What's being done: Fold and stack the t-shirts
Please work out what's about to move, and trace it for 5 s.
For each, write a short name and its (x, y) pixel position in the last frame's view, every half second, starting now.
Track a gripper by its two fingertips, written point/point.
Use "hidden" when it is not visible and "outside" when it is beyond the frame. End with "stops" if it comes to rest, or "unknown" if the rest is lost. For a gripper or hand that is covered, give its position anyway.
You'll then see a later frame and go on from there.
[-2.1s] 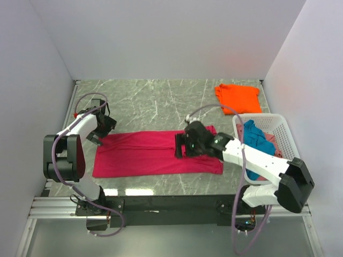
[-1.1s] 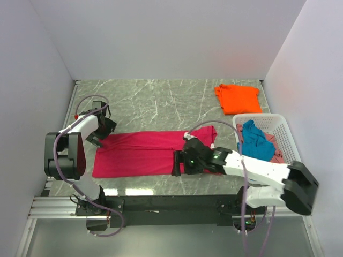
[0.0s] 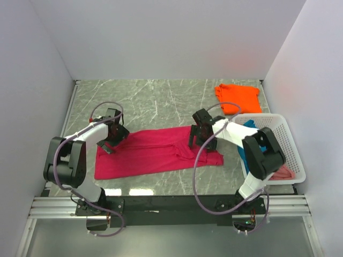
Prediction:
crimson t-shirt: (158, 151) (160, 143) (161, 141) (161, 141) (162, 141) (165, 139) (172, 136) stops
robot's left gripper: (114, 151)/(126, 138) (131, 157)/(142, 144) (125, 167)/(137, 153) (131, 167)/(148, 161) (138, 177)/(155, 173) (160, 178)/(177, 174) (174, 175)/(191, 172) (163, 161)/(181, 160) (139, 178)/(156, 175) (145, 181)/(154, 180) (152, 181)/(152, 181)
robot's right gripper: (191, 148)/(207, 151) (185, 116)/(199, 115) (184, 109)/(197, 107) (180, 115)/(196, 117) (172, 124)/(187, 125) (169, 109)/(183, 110) (169, 105)/(182, 108) (179, 100)/(194, 103) (189, 155)/(205, 158) (186, 174)/(201, 176) (185, 182)/(198, 183)

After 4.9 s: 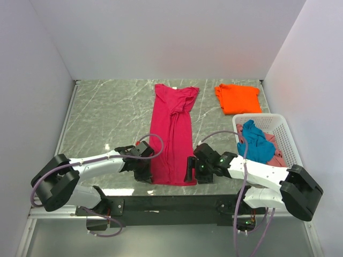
crimson t-shirt: (173, 136) (173, 136) (173, 140) (173, 129) (174, 123) stops
robot's left gripper: (152, 181)/(152, 181) (152, 181)/(152, 181) (149, 186)/(149, 186) (152, 157)/(152, 157) (158, 127)/(158, 127) (155, 119)/(155, 119) (156, 120)/(156, 120) (152, 115)/(165, 110) (145, 127)/(159, 120) (148, 145)/(155, 142) (154, 144)/(154, 144)
robot's right gripper: (185, 181)/(198, 182) (191, 185)/(191, 185) (189, 190)/(189, 190) (184, 164)/(184, 164) (187, 136)/(187, 136) (188, 125)/(188, 125) (189, 125)/(189, 125) (186, 118)/(195, 121) (185, 132)/(197, 135) (191, 149)/(199, 151) (192, 150)/(192, 150)

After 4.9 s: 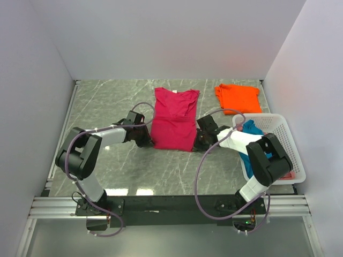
crimson t-shirt: (174, 120) (172, 133) (172, 128) (174, 121) (173, 115) (174, 114) (174, 114) (174, 113) (173, 113) (189, 109) (210, 102)
robot's left gripper: (154, 144)/(154, 144) (148, 159)/(148, 159) (147, 143)/(147, 143) (150, 108)/(150, 108) (151, 98)/(151, 98) (149, 98)/(162, 91) (138, 107)/(152, 99) (130, 132)/(144, 123) (126, 133)/(140, 124) (124, 134)/(138, 125) (123, 134)/(138, 124)
robot's right gripper: (193, 150)/(193, 150) (191, 164)/(191, 164) (196, 151)/(196, 151) (200, 119)/(200, 119) (197, 102)/(197, 102) (193, 97)/(203, 101) (192, 112)/(203, 116) (189, 119)/(197, 122) (190, 119)/(190, 119) (207, 104)/(207, 104) (228, 92)/(228, 92)

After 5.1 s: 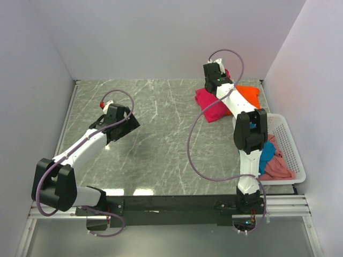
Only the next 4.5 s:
crimson t-shirt: (216, 100) (220, 95) (227, 90) (237, 92) (240, 96) stops
robot's left gripper: (123, 134)/(138, 124) (123, 133)/(138, 124) (123, 133)/(138, 124) (124, 134)/(138, 124) (124, 133)/(139, 123) (119, 130)/(133, 119) (113, 136)/(127, 124) (112, 138)/(125, 125) (113, 138)/(126, 125) (115, 134)/(128, 122)
robot's right gripper: (230, 88)/(230, 88) (231, 80)/(231, 80) (237, 73)/(237, 73) (256, 83)/(256, 83) (251, 99)/(264, 102) (252, 82)/(268, 87) (223, 127)/(238, 133) (216, 132)/(230, 136) (215, 133)/(229, 137) (214, 133)/(228, 138)

